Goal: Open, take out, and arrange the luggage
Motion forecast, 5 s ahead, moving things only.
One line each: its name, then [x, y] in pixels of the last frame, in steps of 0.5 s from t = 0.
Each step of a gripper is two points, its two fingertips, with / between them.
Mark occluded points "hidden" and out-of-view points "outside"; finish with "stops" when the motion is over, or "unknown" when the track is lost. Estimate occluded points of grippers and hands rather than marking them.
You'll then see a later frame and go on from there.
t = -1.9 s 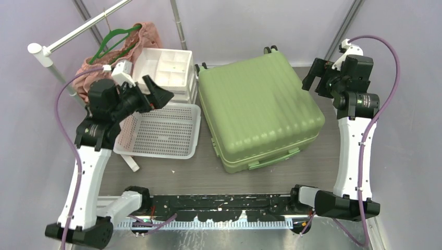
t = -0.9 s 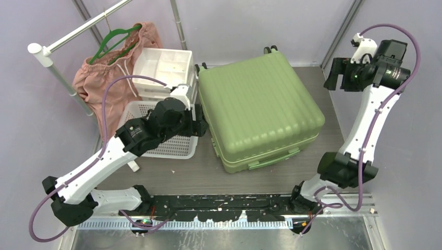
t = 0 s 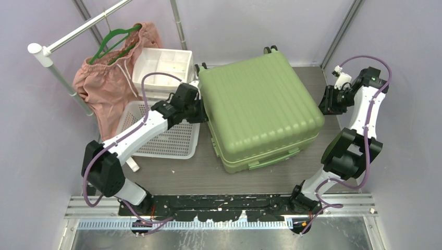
white perforated basket: [158, 131] [159, 130] [167, 130] [172, 131] [170, 131] [169, 131] [169, 131] [163, 128] [154, 126] [150, 124] [150, 124]
white clothes rack: [110, 76] [110, 76] [119, 77] [124, 78] [123, 78] [123, 78] [123, 78] [117, 78] [108, 79] [103, 79] [103, 79]
pink drawstring shorts: [115, 81] [115, 81] [120, 81] [124, 81] [123, 81] [123, 81] [123, 81] [118, 81] [112, 81] [109, 82] [108, 82]
robot's left gripper: [206, 119]/[208, 119] [211, 115]/[213, 115] [216, 105]/[218, 105] [215, 102]/[218, 102] [200, 110]/[211, 111] [185, 131]/[199, 133] [193, 146]/[206, 147] [199, 149]/[210, 150] [193, 147]/[198, 147] [175, 144]/[186, 143] [178, 135]/[189, 134]
robot's right gripper: [315, 112]/[320, 113] [314, 115]/[319, 115] [317, 116]/[323, 115] [317, 120]/[323, 118] [314, 126]/[321, 125] [313, 127]/[321, 126] [313, 128]/[320, 127] [312, 128]/[320, 127] [311, 128]/[318, 127] [309, 129]/[317, 129] [307, 131]/[314, 130]

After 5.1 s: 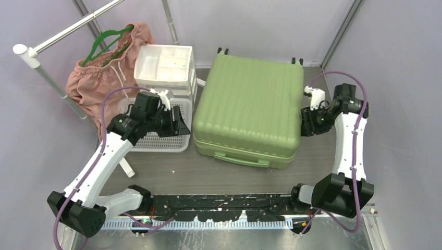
robot's left gripper: [179, 133]/[189, 131] [181, 122]/[190, 121] [186, 126]/[197, 126] [184, 131]/[195, 130] [184, 129]/[195, 129] [183, 125]/[193, 125] stops
robot's right gripper: [300, 134]/[307, 132] [289, 148]/[297, 142] [295, 149]/[302, 143] [295, 166]/[300, 156] [291, 167]/[295, 153] [287, 158]/[289, 152] [287, 157]/[288, 154] [284, 160]/[285, 157] [286, 154]/[287, 151] stops

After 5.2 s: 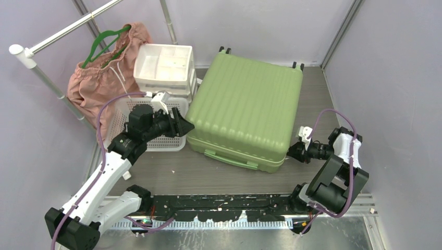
robot's right gripper: [285, 153]/[286, 150] [285, 155]/[286, 153] [283, 161]/[284, 159] [283, 163]/[284, 160] [283, 163]/[283, 161] [280, 171]/[280, 171] [281, 171]/[281, 171] [282, 174]/[285, 165] [281, 165]/[283, 162] [282, 165]/[284, 162] [282, 165]/[285, 159]

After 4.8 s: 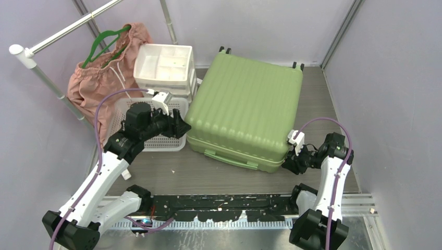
robot's left gripper: [180, 122]/[190, 126] [180, 122]/[191, 126] [181, 123]/[191, 127] [175, 123]/[186, 126] [169, 117]/[180, 119] [174, 119]/[185, 120] [175, 120]/[186, 121] [176, 120]/[186, 121] [176, 120]/[186, 121] [177, 120]/[187, 121] [180, 122]/[190, 122]
robot's right gripper: [282, 165]/[285, 160] [281, 167]/[283, 162] [281, 173]/[282, 168] [284, 169]/[286, 161] [282, 170]/[284, 161] [283, 172]/[284, 163] [282, 169]/[284, 159] [280, 170]/[282, 161] [281, 169]/[282, 161] [281, 170]/[281, 163] [272, 178]/[272, 172]

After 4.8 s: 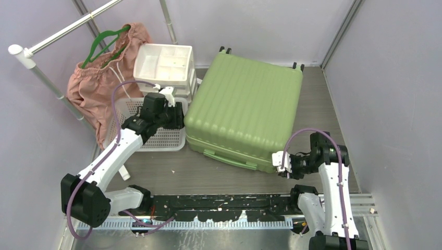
green hard-shell suitcase: [244, 111] [246, 111] [246, 111] [246, 111] [246, 111] [246, 111] [249, 111] [255, 111] [265, 110] [271, 106] [272, 105]
robot's left gripper: [178, 121]/[187, 122] [180, 122]/[190, 122] [172, 109]/[184, 110] [174, 120]/[177, 121] [184, 135]/[187, 135] [188, 136]/[191, 135] [193, 139]/[196, 138] [201, 132]/[204, 132] [209, 121]/[212, 121] [214, 112]/[218, 111] [205, 111]/[215, 113]
robot's right gripper: [278, 175]/[277, 168] [273, 173]/[273, 166] [277, 156]/[278, 148] [287, 93]/[302, 91] [302, 61]/[315, 71] [289, 62]/[301, 74] [290, 62]/[299, 71] [309, 70]/[317, 80] [325, 79]/[340, 93] [328, 77]/[350, 82] [304, 126]/[325, 115]

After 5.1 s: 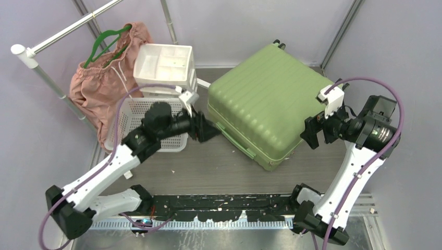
robot's left gripper: [212, 123]/[221, 130] [237, 168]/[244, 180] [236, 165]/[245, 175] [241, 166]/[249, 176] [250, 165]/[257, 172] [259, 162]/[264, 166] [260, 161]/[265, 165] [260, 160]/[265, 164] stops
robot's right gripper: [302, 134]/[322, 120] [303, 148]/[315, 140] [292, 153]/[296, 149] [278, 155]/[282, 152] [274, 156]/[278, 152] stops

